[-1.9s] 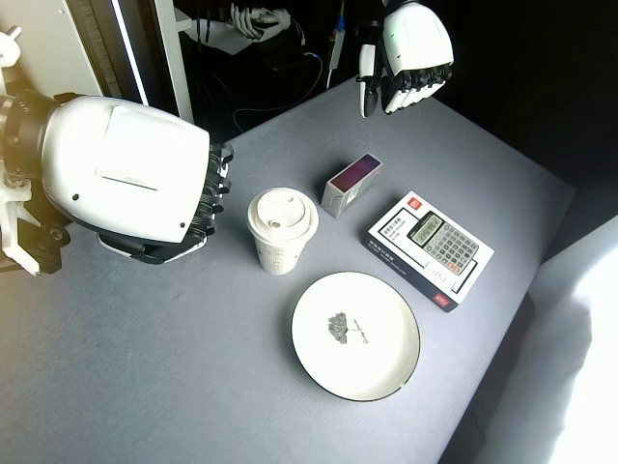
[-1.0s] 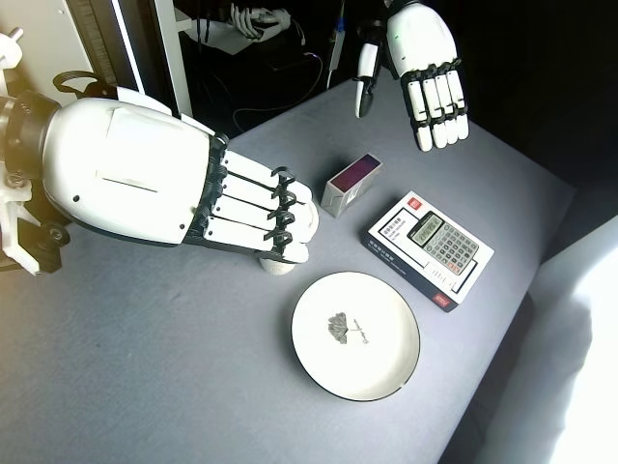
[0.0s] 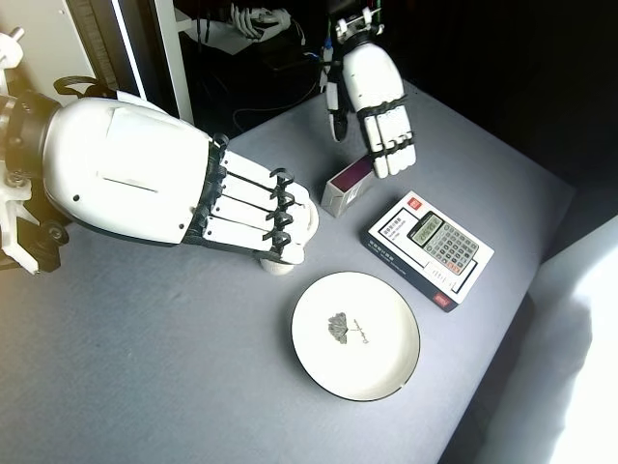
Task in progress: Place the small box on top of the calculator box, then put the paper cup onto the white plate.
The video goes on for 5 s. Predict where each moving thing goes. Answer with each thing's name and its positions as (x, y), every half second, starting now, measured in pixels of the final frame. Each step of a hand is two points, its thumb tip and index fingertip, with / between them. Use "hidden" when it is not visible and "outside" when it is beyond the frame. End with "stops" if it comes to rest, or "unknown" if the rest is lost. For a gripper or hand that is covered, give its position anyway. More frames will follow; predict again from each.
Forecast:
small white box with purple side: (351, 185) (350, 184) (340, 178) (335, 175) (351, 180) (379, 192) (404, 206) (417, 224) (420, 230) stops
left robot hand: (216, 158)/(305, 198) (215, 159)/(303, 199) (215, 159)/(302, 199) (217, 157)/(299, 201) (218, 156)/(297, 203) (221, 153)/(296, 200) (225, 150)/(298, 197) (225, 152)/(297, 198) (224, 155)/(301, 196) (223, 154)/(314, 186) (234, 151)/(325, 170)
right robot hand: (339, 140)/(382, 176) (332, 151)/(369, 188) (333, 158)/(360, 186) (333, 162)/(355, 185) (350, 167)/(371, 189) (380, 178)/(400, 199) (406, 191)/(426, 214) (411, 207)/(444, 242) (397, 216)/(463, 257) (383, 195)/(477, 236) (356, 154)/(446, 202)

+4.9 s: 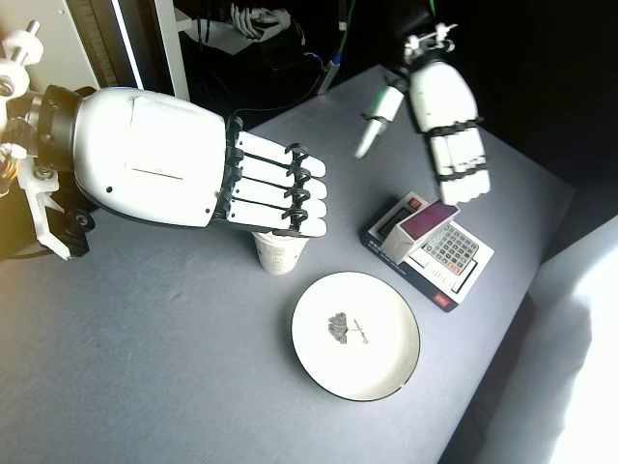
white paper cup with lid: (282, 230) (282, 230) (282, 230) (282, 228) (284, 227) (284, 227) (281, 223) (277, 218) (283, 223) (323, 246) (364, 269)
left robot hand: (232, 150)/(323, 169) (250, 161)/(338, 180) (269, 172)/(352, 191) (282, 180)/(365, 201) (267, 190)/(354, 216) (265, 190)/(351, 213) (259, 194)/(334, 211) (253, 200)/(314, 210) (259, 205)/(322, 218) (298, 228)/(365, 246) (337, 250)/(409, 274)
right robot hand: (358, 156)/(450, 203) (336, 140)/(413, 192) (314, 124)/(376, 181) (299, 115)/(351, 174) (300, 114)/(352, 173) (301, 115)/(353, 173) (301, 115)/(353, 173) (300, 116)/(351, 173) (302, 117)/(351, 173) stops

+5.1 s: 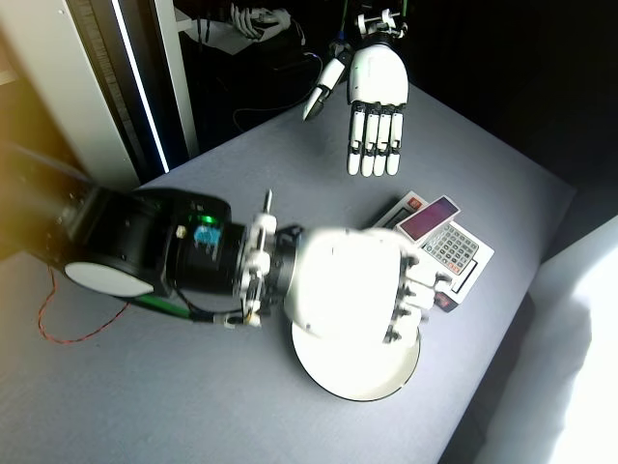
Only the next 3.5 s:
white paper cup with lid: (372, 274) (373, 301) stops
left robot hand: (345, 254)/(418, 279) (340, 283)/(408, 314) (323, 274)/(420, 318) (323, 260)/(426, 319) (323, 245)/(431, 320) (272, 211)/(417, 251) (227, 198)/(318, 225) (217, 227)/(258, 235)
right robot hand: (305, 119)/(353, 174) (307, 119)/(356, 174) (307, 120)/(355, 174) (307, 119)/(355, 174) (306, 119)/(354, 175) (307, 120)/(356, 175) (307, 121)/(355, 176) (328, 132)/(348, 160)

